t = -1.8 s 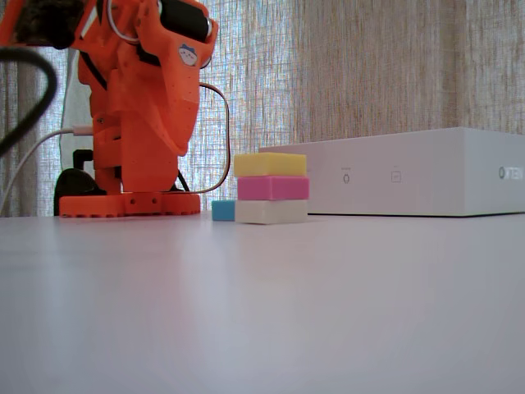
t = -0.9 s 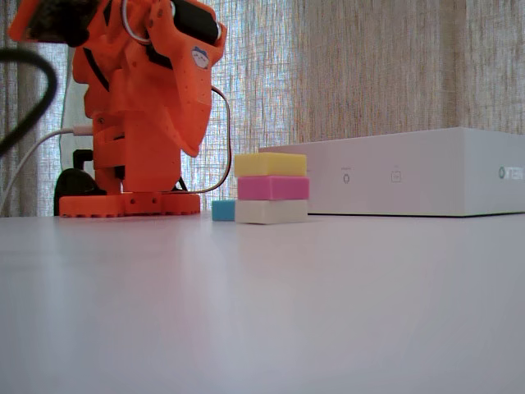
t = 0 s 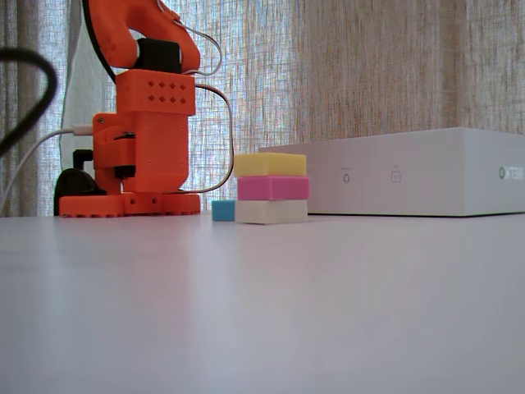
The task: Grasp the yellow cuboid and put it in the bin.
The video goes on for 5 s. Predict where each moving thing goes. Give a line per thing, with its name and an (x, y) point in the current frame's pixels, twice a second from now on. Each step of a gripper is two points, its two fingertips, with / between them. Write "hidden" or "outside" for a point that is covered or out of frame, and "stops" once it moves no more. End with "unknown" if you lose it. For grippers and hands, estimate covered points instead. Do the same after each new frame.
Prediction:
orange robot gripper: outside (233, 86)/(286, 43) (226, 117)/(280, 81) (225, 145)/(285, 115) (230, 161)/(293, 134) (235, 171)/(301, 146) (238, 176)/(305, 152) (239, 179)/(301, 160) (240, 180)/(295, 166) (240, 181)/(289, 171) (238, 185)/(292, 171)

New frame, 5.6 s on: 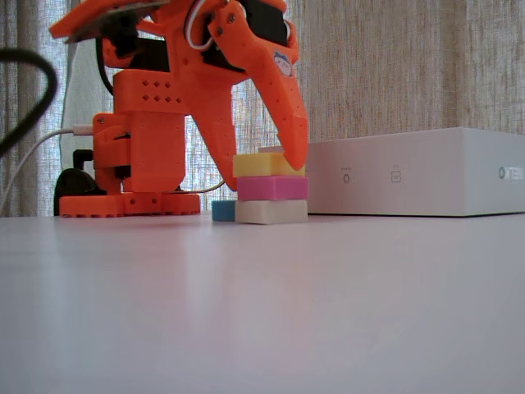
yellow cuboid: (269, 165) (269, 165) (269, 165) (270, 165) (271, 162) (312, 107) (382, 18) hidden hidden hidden hidden
orange robot gripper: (235, 190)/(297, 170) (237, 184)/(296, 163) (239, 177)/(292, 161) (241, 172)/(287, 161) (244, 165)/(282, 157) outside outside (386, 136)/(468, 59) outside (217, 52)/(217, 0) (208, 105)/(215, 67)

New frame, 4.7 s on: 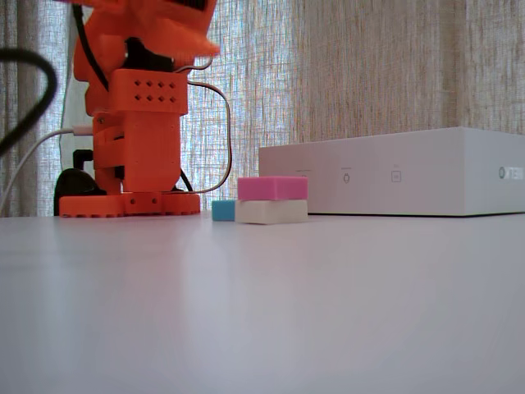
orange robot gripper: (217, 52)/(217, 0) (201, 141)/(213, 112) (196, 142)/(199, 135) stops

